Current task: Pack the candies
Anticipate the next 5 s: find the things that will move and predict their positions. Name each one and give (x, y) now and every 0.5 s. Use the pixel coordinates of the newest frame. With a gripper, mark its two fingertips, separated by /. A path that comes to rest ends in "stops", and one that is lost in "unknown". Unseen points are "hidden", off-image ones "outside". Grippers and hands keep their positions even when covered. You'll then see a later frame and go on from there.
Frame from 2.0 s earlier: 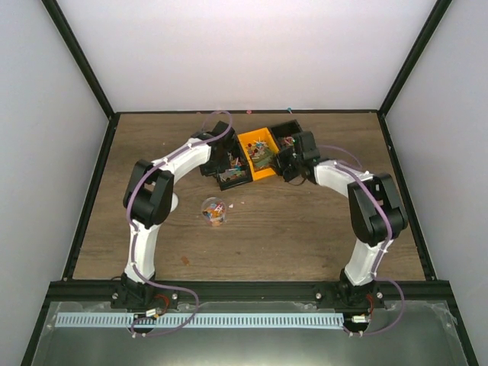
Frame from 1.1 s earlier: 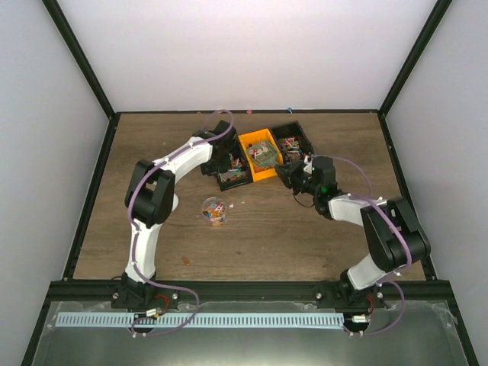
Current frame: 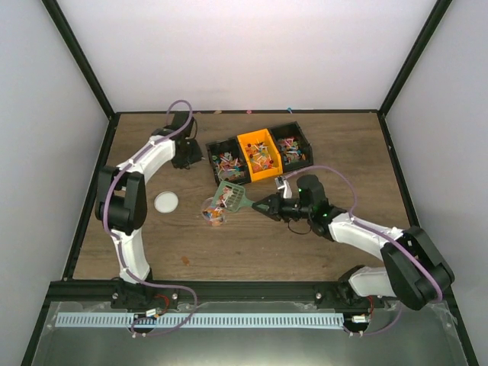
green slotted scoop: (236, 199) (232, 199) (231, 200) (233, 191) (253, 158) (233, 168) (235, 168) (234, 171) (238, 170) (234, 163) (232, 162)
robot's left gripper: (189, 162)/(197, 159) (187, 163)/(194, 160) (187, 163)/(194, 160) (187, 163)/(195, 159) (195, 148)/(205, 143) (199, 141)/(207, 138) (204, 146)/(211, 144) (206, 153)/(209, 152) (205, 153)/(208, 152) (207, 154)/(209, 153) (210, 153)/(213, 152)
robot's right gripper: (253, 206)/(254, 207) (248, 206)/(250, 206) (243, 205)/(245, 205) (240, 206)/(242, 205) (261, 166)/(263, 167) (242, 171)/(243, 173) (243, 168)/(244, 170) (244, 172)/(245, 174) (241, 164)/(242, 166) (239, 162)/(240, 164) (246, 167)/(247, 169)

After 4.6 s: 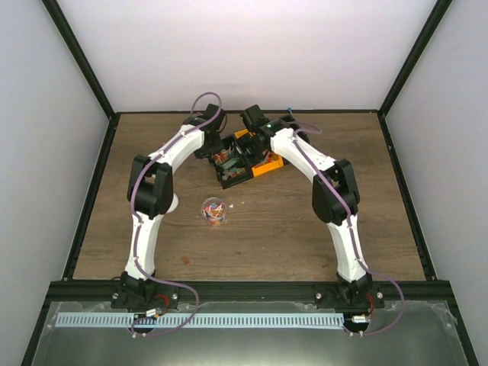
green slotted scoop: (233, 162) (232, 162) (232, 162) (232, 164) (232, 164) (234, 162) (233, 167) (233, 188) (233, 200) (234, 198) (236, 196)
robot's left gripper: (207, 153)/(209, 152) (211, 153)/(213, 152) (207, 152)/(209, 151) (205, 153)/(208, 153) (199, 155)/(209, 151) (195, 147)/(207, 141) (177, 148)/(188, 142) (179, 149)/(189, 143) stops
robot's right gripper: (237, 158)/(239, 160) (245, 167)/(246, 169) (239, 169)/(240, 170) (239, 173)/(240, 175) (242, 170)/(242, 171) (247, 175)/(247, 176) (250, 179)/(251, 180) (251, 201)/(252, 201) (250, 207)/(251, 207) (249, 207)/(251, 206) (245, 207)/(247, 206)

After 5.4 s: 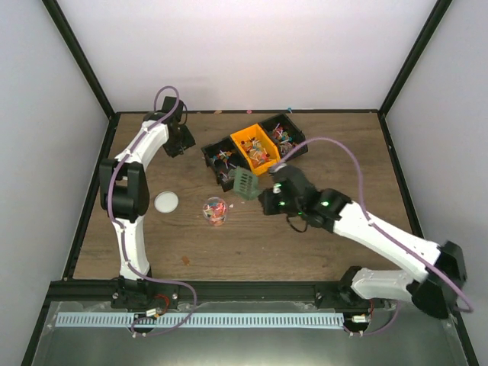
green slotted scoop: (249, 186) (298, 186) (310, 193) stops
joined black and orange candy bins: (255, 150) (255, 150) (255, 150) (256, 151) (259, 153) (262, 156) (263, 157) (260, 158) stops
robot's left gripper: (179, 152)/(189, 145) (173, 170)/(185, 164) (200, 172)/(211, 164) (209, 175)/(219, 168) (214, 171)/(217, 170) (213, 165)/(216, 164) (203, 160)/(213, 160) (172, 174)/(188, 171) (170, 194)/(184, 191) (174, 193)/(188, 190) (174, 202)/(183, 200)
robot's right gripper: (260, 197)/(262, 197) (306, 197)/(308, 198) (313, 199)/(315, 205) (317, 199)/(329, 214) (321, 202)/(335, 215) (321, 196)/(335, 208) (317, 191)/(332, 203) (306, 191)/(320, 202) (298, 190)/(301, 192) (299, 188)/(311, 195) (296, 189)/(308, 196)

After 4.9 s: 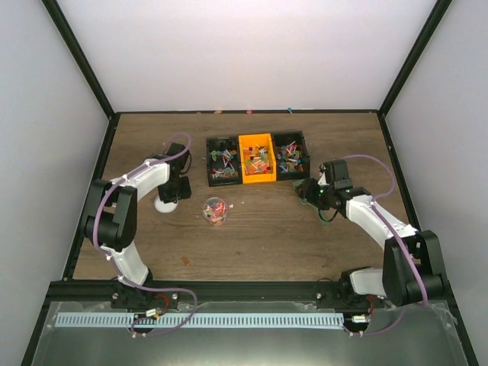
round jar lid: (166, 202) (167, 199) (170, 194) (183, 186) (194, 178) hidden hidden hidden hidden hidden hidden
robot's left gripper: (173, 200)/(184, 197) (177, 203)/(179, 202) (180, 188)/(180, 188) (196, 158)/(197, 156) (182, 168)/(194, 167) (194, 183)/(205, 184) (195, 187)/(204, 188) (192, 192)/(200, 193) (189, 190)/(198, 191) (192, 177)/(205, 179) (193, 181)/(206, 184)
robot's right gripper: (296, 189)/(308, 196) (295, 190)/(307, 197) (292, 188)/(303, 195) (273, 165)/(280, 176) (268, 157)/(273, 168) (269, 166)/(276, 177) (270, 171)/(277, 183) (270, 172)/(277, 184) (270, 178)/(277, 189) (270, 180)/(277, 191) (273, 173)/(281, 184)

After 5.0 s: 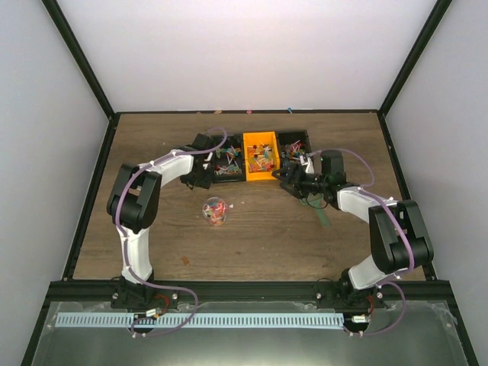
round jar lid: hidden hidden (192, 170) (192, 173) (192, 175) (189, 172) (182, 180) (173, 191) stops
robot's left gripper: (193, 181)/(206, 184) (196, 171)/(210, 175) (197, 171)/(209, 174) (198, 176)/(208, 178) (199, 180)/(203, 181) (199, 182)/(199, 182) (214, 151)/(216, 151) (220, 146)/(224, 145) (162, 162)/(189, 157) (159, 184)/(185, 179) (159, 190)/(185, 186)
robot's right gripper: (273, 173)/(281, 184) (274, 176)/(281, 187) (274, 178)/(282, 189) (275, 183)/(282, 194) (276, 189)/(283, 201) (276, 187)/(283, 199) (273, 173)/(278, 187) (262, 155)/(263, 173) (258, 159)/(262, 176) (257, 164)/(262, 181) (257, 167)/(262, 183)

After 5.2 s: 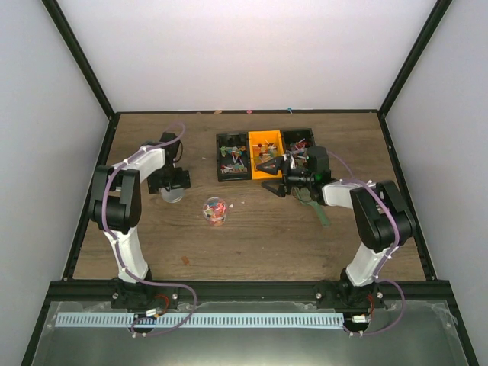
round jar lid: (172, 192) (172, 192) (172, 192) (172, 191) (179, 190) (196, 191) (209, 198) (214, 204) (215, 207) stops
robot's left gripper: (159, 192)/(184, 188) (160, 195)/(185, 191) (161, 195)/(184, 191) (160, 194)/(183, 191) (167, 192)/(190, 190) (186, 190)/(210, 191) (197, 196)/(221, 201) (204, 200)/(227, 206) (202, 205)/(226, 211) stops
robot's right gripper: (257, 167)/(261, 184) (257, 168)/(261, 185) (257, 168)/(261, 185) (257, 172)/(262, 189) (259, 173)/(264, 189) (260, 174)/(266, 191) (262, 179)/(267, 195) (263, 180)/(268, 196) (263, 184)/(269, 200) stops

